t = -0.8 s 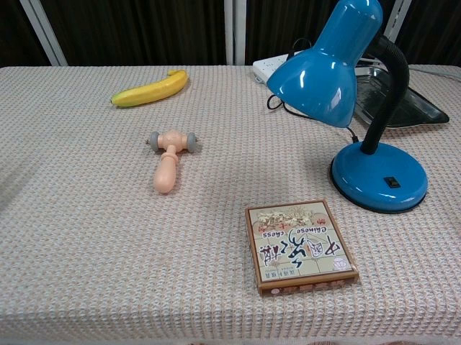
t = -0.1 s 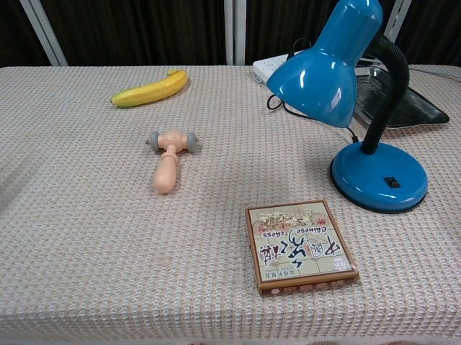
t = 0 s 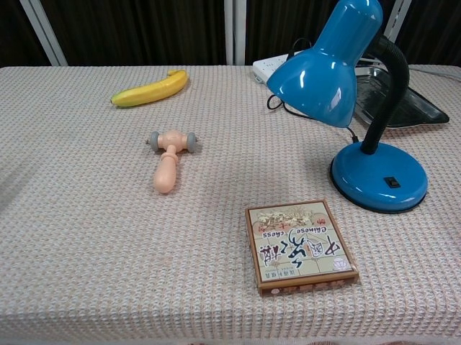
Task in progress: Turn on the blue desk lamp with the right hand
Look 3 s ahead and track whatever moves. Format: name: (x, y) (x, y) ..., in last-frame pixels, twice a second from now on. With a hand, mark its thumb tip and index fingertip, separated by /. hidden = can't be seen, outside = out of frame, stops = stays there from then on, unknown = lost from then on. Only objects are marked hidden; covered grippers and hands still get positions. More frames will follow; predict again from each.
right robot hand: outside outside outside (458, 230)/(410, 168) (446, 237)/(393, 178) (446, 244)/(393, 181) (447, 248)/(391, 185)

